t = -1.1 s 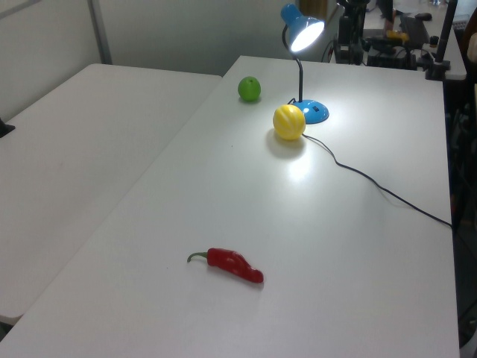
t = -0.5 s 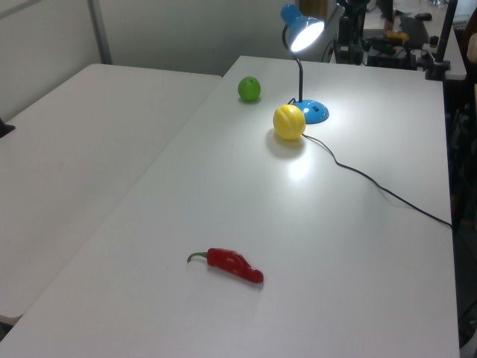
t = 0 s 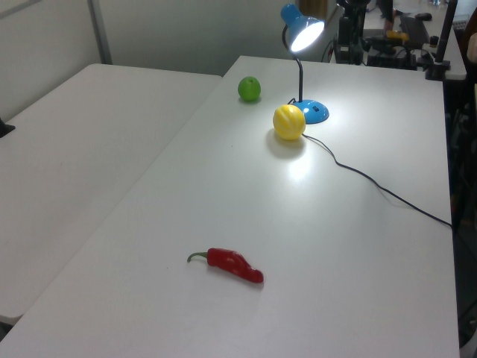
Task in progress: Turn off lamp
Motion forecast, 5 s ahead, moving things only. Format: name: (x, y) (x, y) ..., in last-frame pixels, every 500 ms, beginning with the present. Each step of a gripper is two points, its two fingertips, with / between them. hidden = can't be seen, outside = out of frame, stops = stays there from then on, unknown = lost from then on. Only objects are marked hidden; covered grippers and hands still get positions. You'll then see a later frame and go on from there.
gripper: (353, 44)/(345, 60) (353, 46)/(345, 60) (349, 56)/(348, 59) (349, 58)/(349, 58) (343, 82)/(343, 82) (337, 101)/(337, 101) (326, 111)/(326, 111) (320, 109)/(320, 109) stops

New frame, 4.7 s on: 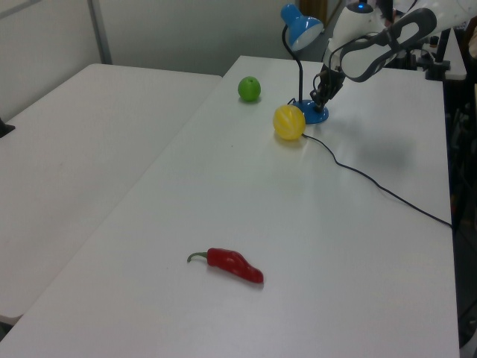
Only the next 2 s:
gripper: (318, 111)/(318, 111) (318, 112)/(318, 112) (320, 115)/(320, 115) (318, 113)/(318, 113) (330, 90)/(329, 90)

